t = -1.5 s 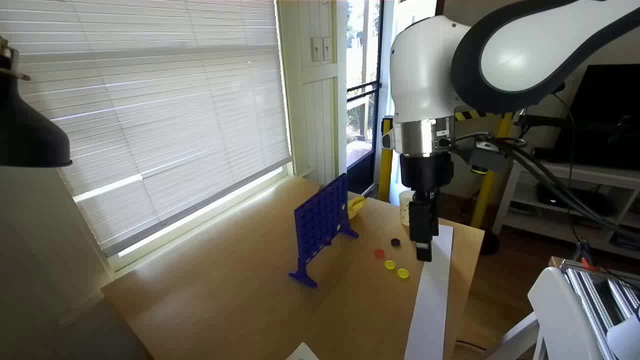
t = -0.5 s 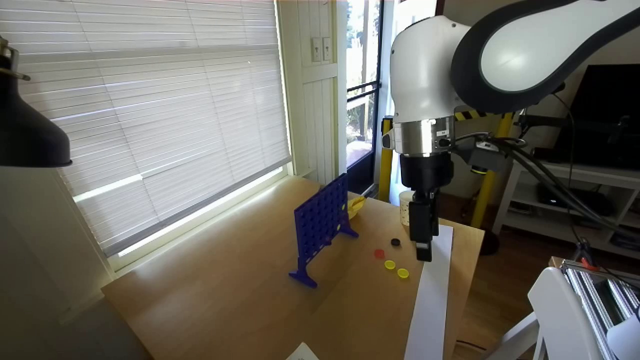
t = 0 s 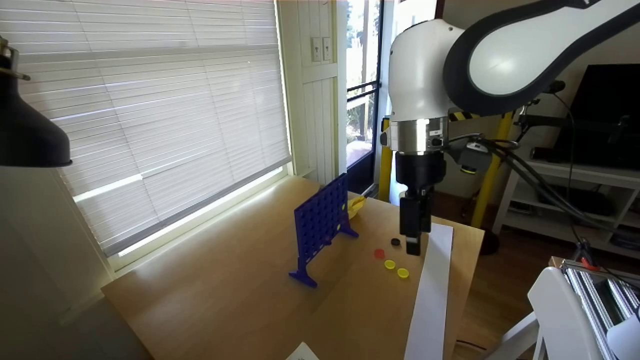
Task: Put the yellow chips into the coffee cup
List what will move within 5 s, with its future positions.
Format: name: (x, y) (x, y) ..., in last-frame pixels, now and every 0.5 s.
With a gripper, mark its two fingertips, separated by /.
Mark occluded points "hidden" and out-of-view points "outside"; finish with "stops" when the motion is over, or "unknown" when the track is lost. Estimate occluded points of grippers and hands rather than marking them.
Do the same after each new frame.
yellow chip: (390, 265) (390, 265) (390, 265) (390, 265) (390, 265) (390, 265) (390, 265) (390, 265) (390, 265) (388, 263) (407, 240)
gripper: (424, 230)/(413, 250) (401, 237)/(380, 251) (403, 251)/(377, 262) (403, 249)/(378, 260) (407, 251)/(383, 261) (401, 252)/(378, 261) (397, 259)/(373, 266) (397, 261)/(375, 267) (395, 263)/(379, 267) (391, 263)/(381, 265) (405, 251)/(395, 251)

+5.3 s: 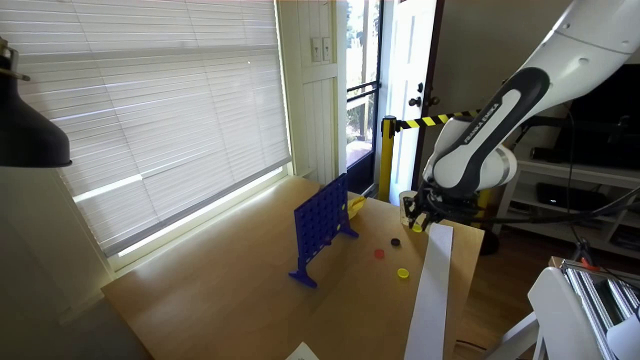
yellow chip: (417, 228) (437, 203) (444, 186) (433, 181) hidden hidden hidden hidden hidden hidden hidden
gripper: (422, 229)/(411, 227) (454, 188)/(444, 186) (454, 189)/(443, 187) (439, 181)/(429, 179) (427, 181)/(417, 179) (422, 186)/(413, 184) (412, 191)/(403, 189) (426, 181)/(406, 178) (436, 177)/(413, 177) (432, 201)/(413, 208) (439, 230)/(425, 243)

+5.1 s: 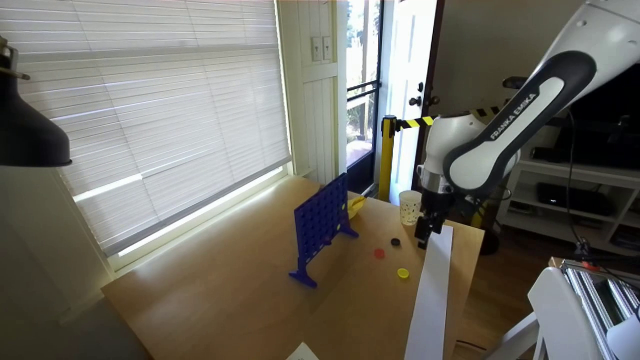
yellow chip: (403, 273) (403, 273) (403, 273) (403, 273) (403, 273) (403, 273) (403, 273) (403, 268) (408, 233) (417, 205) (421, 188)
gripper: (436, 232)/(422, 247) (422, 232)/(407, 247) (410, 243)/(398, 260) (407, 259)/(398, 278) (409, 261)/(401, 279) (406, 265)/(399, 281) (405, 268)/(400, 280) (403, 267)/(400, 274) (409, 230)/(403, 235) (423, 192)/(416, 195) (424, 186)/(415, 188)

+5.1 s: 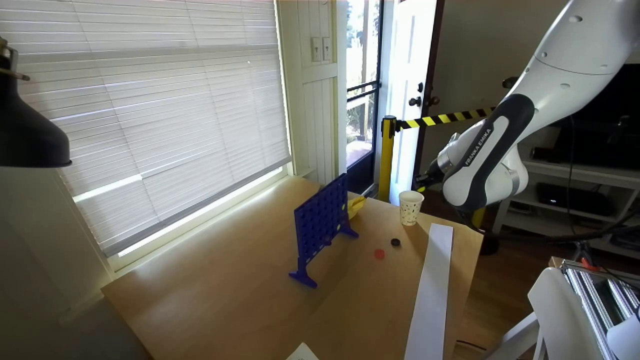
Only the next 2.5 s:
gripper: (423, 186)/(415, 188) (420, 181)/(411, 183) (416, 186)/(408, 188) (419, 189)/(406, 193) (424, 177)/(402, 183) (429, 198)/(410, 206)

